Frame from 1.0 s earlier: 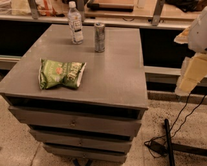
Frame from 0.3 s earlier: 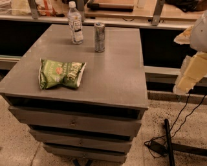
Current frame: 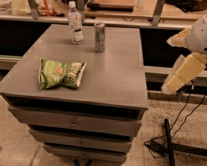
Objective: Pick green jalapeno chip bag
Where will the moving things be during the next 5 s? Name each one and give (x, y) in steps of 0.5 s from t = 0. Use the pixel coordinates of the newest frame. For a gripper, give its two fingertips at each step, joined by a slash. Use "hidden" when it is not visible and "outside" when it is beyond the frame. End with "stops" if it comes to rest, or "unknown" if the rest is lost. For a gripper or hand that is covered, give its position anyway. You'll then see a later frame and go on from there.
robot gripper: (165, 91)/(168, 41) (149, 88)/(158, 41) (139, 88)/(151, 38) (137, 89)/(150, 39) (116, 96)/(133, 50) (95, 104)/(114, 59) (81, 104)/(101, 61) (71, 100)/(91, 59) (64, 96)/(84, 56) (62, 94)/(81, 57) (61, 92)/(77, 61)

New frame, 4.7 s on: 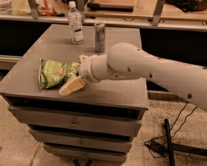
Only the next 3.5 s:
green jalapeno chip bag: (61, 74) (58, 76) (54, 78) (52, 79) stops
robot gripper: (61, 93)/(80, 57) (61, 91)/(75, 64) (60, 89)/(70, 70) (60, 88)/(66, 75) (61, 88)/(66, 76) stops

